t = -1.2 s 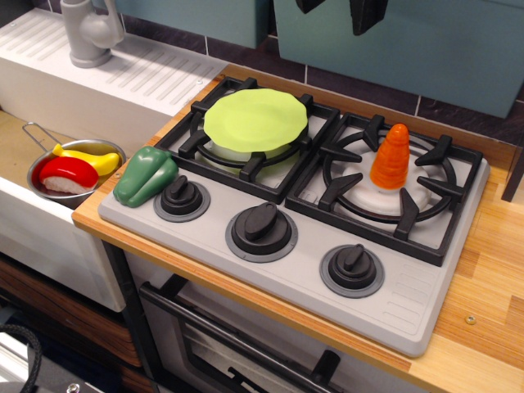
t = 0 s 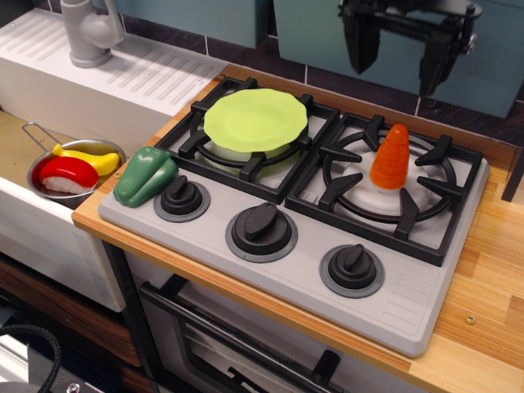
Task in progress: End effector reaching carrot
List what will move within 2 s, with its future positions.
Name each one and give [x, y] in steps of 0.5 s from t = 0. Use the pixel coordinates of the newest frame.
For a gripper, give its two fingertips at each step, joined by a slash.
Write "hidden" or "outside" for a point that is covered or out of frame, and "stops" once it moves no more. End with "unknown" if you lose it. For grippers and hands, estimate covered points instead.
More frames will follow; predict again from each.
black robot gripper: [359, 73]/[426, 95] [362, 115]/[423, 142] [364, 156]/[420, 189] [359, 161]/[411, 195] [350, 155]/[400, 189]

